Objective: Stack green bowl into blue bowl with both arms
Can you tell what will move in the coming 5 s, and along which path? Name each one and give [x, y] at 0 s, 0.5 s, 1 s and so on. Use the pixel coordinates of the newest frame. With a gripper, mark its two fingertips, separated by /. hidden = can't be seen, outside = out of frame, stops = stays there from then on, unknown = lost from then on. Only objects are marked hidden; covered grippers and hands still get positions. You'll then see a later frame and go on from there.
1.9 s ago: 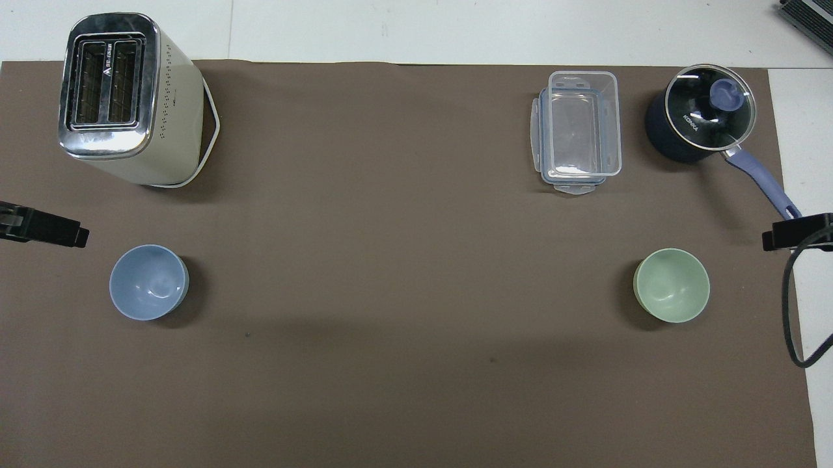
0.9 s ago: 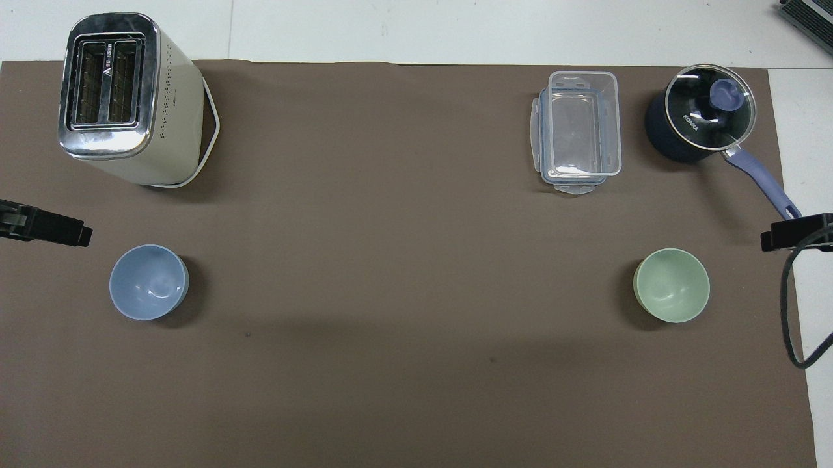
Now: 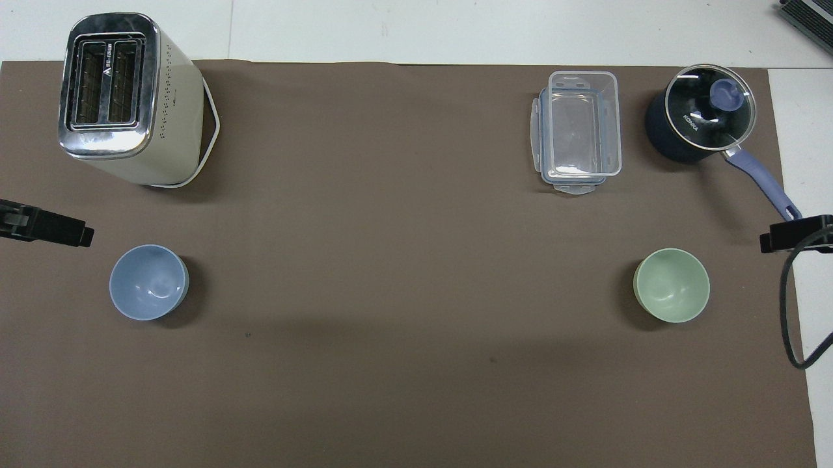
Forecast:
robot's left gripper: [82, 235]/[11, 223] [83, 235]/[11, 223] [84, 235]/[12, 223] [101, 245]/[35, 233] [99, 258]/[46, 248] [97, 269]/[50, 260] [120, 280]/[81, 272] [133, 275]/[98, 270] [139, 275]/[116, 273] [129, 274]/[128, 273] [135, 268]/[133, 267]

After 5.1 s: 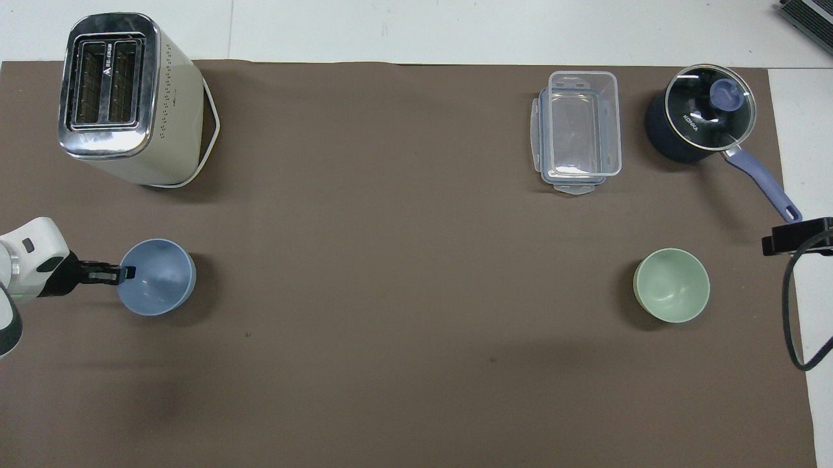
blue bowl: [158, 277] [221, 274] [288, 280] [307, 283] [384, 298] [410, 302] stops
robot's left gripper: [138, 266]/[136, 266] [197, 266]/[196, 265] [291, 277]/[290, 276] [373, 296]/[372, 296] [381, 298]/[380, 298] [387, 297]/[374, 297] [386, 286]/[341, 284] [286, 272]/[233, 266] [163, 232]/[97, 221] [104, 210]/[30, 198] [104, 201]/[30, 189]
robot's right gripper: outside/[770, 246] outside/[770, 246] outside/[770, 246] outside/[769, 246] outside/[770, 246] outside/[769, 247] outside/[766, 249] [759, 255]/[699, 260] [741, 267]/[693, 278] [727, 277]/[684, 290] [716, 280]/[681, 290]

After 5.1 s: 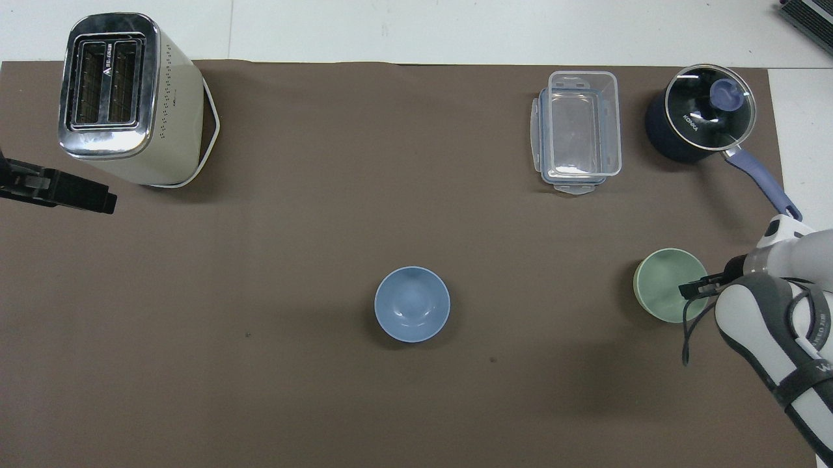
green bowl: [672, 285] [671, 285] [687, 278] [634, 270] [532, 273] [443, 287] [420, 292] [415, 297] [412, 299] [410, 302] [408, 305]
robot's left gripper: [105, 201]/[30, 189] [106, 199]/[32, 187] [113, 208]/[41, 196] [109, 238]/[37, 225] stops
robot's right gripper: [713, 281]/[682, 289] [696, 280]/[693, 280] [721, 267]/[718, 268] [673, 265]/[670, 265] [562, 274]/[559, 274] [466, 295]/[463, 295] [457, 299]/[454, 299] [450, 305]/[447, 304] [447, 304]/[445, 303] [446, 307]/[444, 307] [443, 310]/[441, 309]

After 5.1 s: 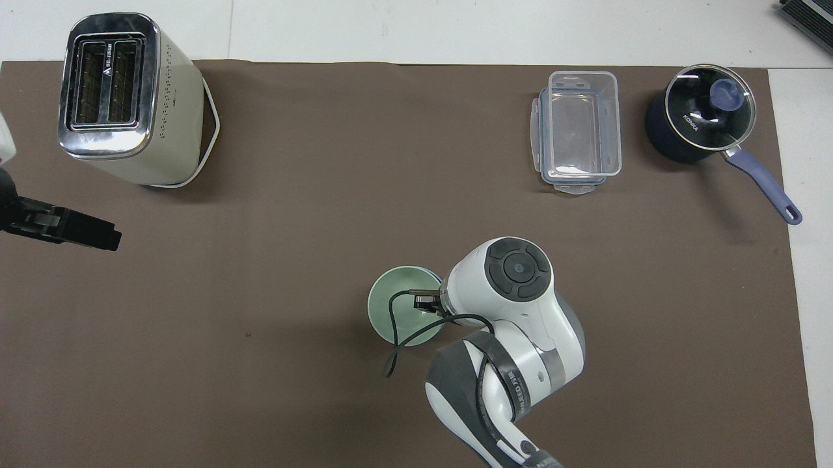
robot's right gripper: [443, 310]/[440, 310] [444, 311]/[441, 310] [444, 311]/[442, 311] [445, 308]/[443, 308] [446, 308]/[442, 307] [462, 300]/[423, 296] [535, 232]/[484, 224] [636, 220]/[572, 204] [773, 232]/[698, 205] outside/[792, 235] outside/[775, 241]

